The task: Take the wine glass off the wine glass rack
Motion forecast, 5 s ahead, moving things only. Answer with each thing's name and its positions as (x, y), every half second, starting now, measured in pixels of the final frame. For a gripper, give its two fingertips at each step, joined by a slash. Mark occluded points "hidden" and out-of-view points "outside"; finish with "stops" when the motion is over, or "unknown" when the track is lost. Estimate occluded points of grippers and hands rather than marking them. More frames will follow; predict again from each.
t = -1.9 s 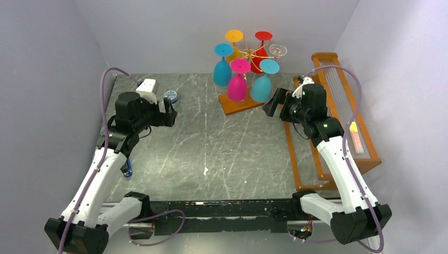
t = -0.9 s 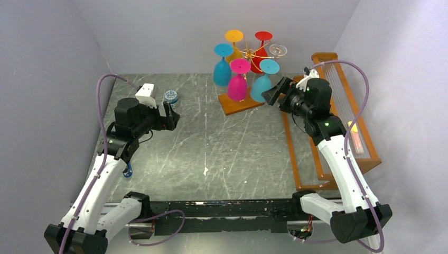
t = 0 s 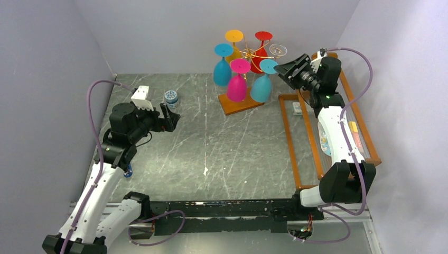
light blue wine glass: (263, 83) (266, 82) (269, 80) (268, 77) (268, 78) (265, 78) (262, 78) (260, 76) (263, 74) (270, 73) (280, 79)
robot's left gripper: (159, 112)/(179, 115) (159, 112)/(179, 115) (158, 110)/(178, 112) (158, 110)/(177, 112) (156, 108)/(176, 110) (156, 107)/(176, 109) (156, 107)/(176, 109) (155, 105)/(176, 107) stops
robot's right gripper: (275, 67)/(279, 73) (274, 65)/(276, 68) (274, 65)/(274, 65) (274, 61)/(274, 61) (274, 62)/(274, 62) (271, 65)/(271, 65) (266, 65)/(266, 65) (267, 60)/(267, 60) (269, 57)/(269, 57) (278, 59)/(278, 59) (289, 62)/(289, 62)

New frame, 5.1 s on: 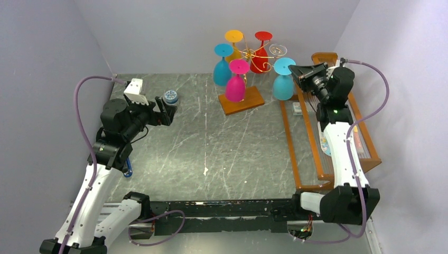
light blue wine glass: (283, 81) (292, 92) (275, 106) (259, 118) (240, 124) (223, 129) (219, 127) (216, 127) (215, 127) stops
robot's left gripper: (155, 103)/(176, 107) (159, 105)/(178, 109) (169, 109)/(186, 116) (185, 116)/(197, 124) (204, 130)/(209, 139) (208, 130)/(212, 139) (209, 130)/(212, 140) (211, 133)/(212, 140) (211, 135)/(212, 138) (211, 137)/(211, 138) (210, 141)/(210, 141)
robot's right gripper: (290, 67)/(290, 67) (294, 79)/(294, 79) (280, 95)/(280, 95) (253, 115)/(253, 115) (233, 127)/(233, 127) (221, 131)/(221, 131) (218, 129)/(218, 129) (217, 127)/(217, 127) (216, 127)/(216, 127) (216, 128)/(216, 128) (215, 131)/(219, 126)

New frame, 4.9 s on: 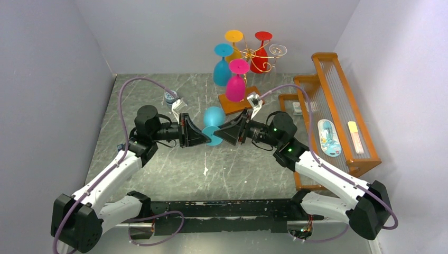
light blue wine glass: (214, 124) (207, 128) (210, 138) (212, 141) (212, 143) (213, 145) (213, 145) (214, 145) (218, 144) (228, 134) (239, 128)
robot's left gripper: (211, 140)/(211, 140) (203, 151)/(203, 151) (199, 164)/(199, 164) (198, 167)/(198, 167) (197, 168)/(197, 169) (197, 169)/(197, 169) (197, 168)/(197, 169) (199, 162)/(196, 172) (199, 150)/(195, 172) (185, 126)/(196, 149) (165, 116)/(185, 123)
robot's right gripper: (214, 131)/(217, 127) (222, 118)/(229, 113) (224, 110)/(230, 107) (212, 125)/(216, 123) (213, 127)/(213, 126) (213, 130)/(213, 129) (213, 130)/(213, 130) (213, 133)/(213, 133) (215, 133)/(215, 133) (226, 126)/(226, 126) (235, 123)/(235, 123)

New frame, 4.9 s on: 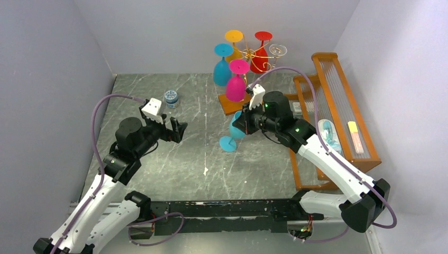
light blue wine glass: (237, 128) (255, 129) (264, 128) (260, 124) (257, 123) stops
robot's left gripper: (167, 115)/(186, 123) (163, 119)/(183, 124) (162, 120)/(183, 124) (163, 124)/(183, 128) (161, 124)/(182, 128) (161, 124)/(181, 128) (162, 124)/(183, 129) stops
robot's right gripper: (234, 123)/(234, 123) (251, 123)/(251, 123) (263, 120)/(263, 120) (256, 114)/(256, 114) (253, 115)/(253, 115) (249, 114)/(251, 114) (249, 110)/(253, 110) (250, 104)/(259, 104) (250, 86)/(259, 88) (243, 72)/(251, 76) (244, 66)/(251, 71)

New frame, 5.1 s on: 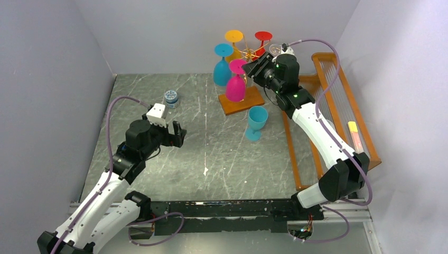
pink wine glass: (237, 82) (237, 82) (237, 82) (241, 79) (242, 78) (237, 78) (237, 73) (239, 71) (243, 71) (248, 70) (251, 73)
robot's right gripper: (244, 66)/(250, 70) (247, 63)/(251, 66) (245, 64)/(248, 67) (244, 63)/(244, 63) (243, 61)/(243, 61) (239, 61)/(239, 61) (239, 55)/(239, 55) (241, 53)/(241, 53) (245, 53)/(245, 53) (251, 53)/(251, 53) (253, 56)/(253, 56)

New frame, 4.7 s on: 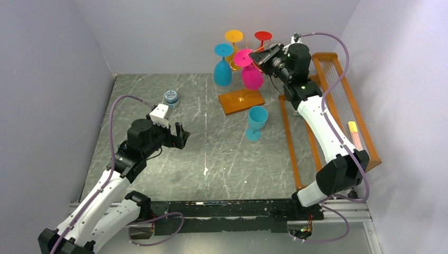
pink wine glass: (250, 71) (251, 74) (247, 81) (228, 108) (217, 125) (214, 130) (213, 132) (212, 132) (211, 134) stops
robot's left gripper: (170, 127)/(189, 133) (170, 127)/(189, 133) (173, 127)/(190, 132) (182, 125)/(196, 131) (196, 132)/(202, 138) (205, 136)/(206, 140) (209, 140)/(209, 141) (210, 142)/(210, 142) (209, 145)/(209, 145) stops
robot's right gripper: (251, 55)/(251, 55) (252, 59)/(252, 59) (248, 68)/(248, 68) (231, 98)/(231, 98) (217, 120)/(217, 120) (214, 126)/(214, 126) (213, 128)/(213, 128) (212, 130)/(212, 130) (212, 135)/(212, 135) stops

